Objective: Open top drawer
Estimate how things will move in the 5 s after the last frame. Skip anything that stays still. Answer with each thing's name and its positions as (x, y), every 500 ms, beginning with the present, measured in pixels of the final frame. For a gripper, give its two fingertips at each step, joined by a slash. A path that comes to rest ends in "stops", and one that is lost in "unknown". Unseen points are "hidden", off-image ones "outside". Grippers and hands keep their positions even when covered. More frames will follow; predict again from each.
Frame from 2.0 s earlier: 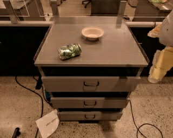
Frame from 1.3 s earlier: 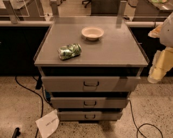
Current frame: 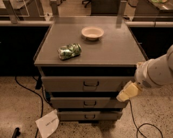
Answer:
robot gripper with yellow fingers: (119, 99)/(137, 65) (120, 90)/(132, 69) (123, 81)/(126, 75) (124, 81)/(126, 77) (124, 86)/(126, 84) (125, 90)/(127, 88) (127, 86)/(128, 83) (128, 85)/(129, 83) (127, 81)/(129, 78) (127, 76)/(128, 74) (127, 75)/(128, 73)

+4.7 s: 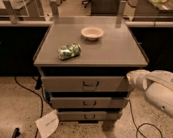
gray drawer with metal handle: (91, 80) (91, 80) (91, 80) (91, 80) (91, 80) (91, 80) (91, 80) (91, 81) (91, 82) (91, 83) (91, 84)
robot gripper with yellow fingers: (127, 76)/(128, 74) (127, 75)/(129, 73) (126, 75)/(128, 73) (125, 76)/(127, 73) (124, 76)/(126, 74) (123, 76)/(125, 74) (122, 75)/(123, 73) (121, 75)/(123, 73) (121, 76)/(123, 74) (121, 77)/(123, 75) (122, 78)/(123, 76)

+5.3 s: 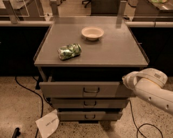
gray drawer with metal handle: (91, 85) (91, 87) (91, 89) (91, 90) (91, 92) (91, 93) (91, 94) (91, 96) (92, 103) (92, 106) (92, 106)
robot gripper with yellow fingers: (122, 79)/(124, 77) (123, 82)/(124, 80) (123, 84)/(124, 82) (123, 87)/(124, 84) (125, 89)/(126, 87) (126, 91)/(127, 89) (127, 92)/(128, 90) (126, 97)/(127, 95) (128, 110)/(129, 107) (127, 106)/(129, 104) (128, 97)/(129, 94)

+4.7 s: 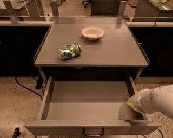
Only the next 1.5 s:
robot gripper with yellow fingers: (127, 103)/(128, 101) (129, 93)/(130, 91) (129, 90)/(131, 87) (129, 90)/(131, 87)

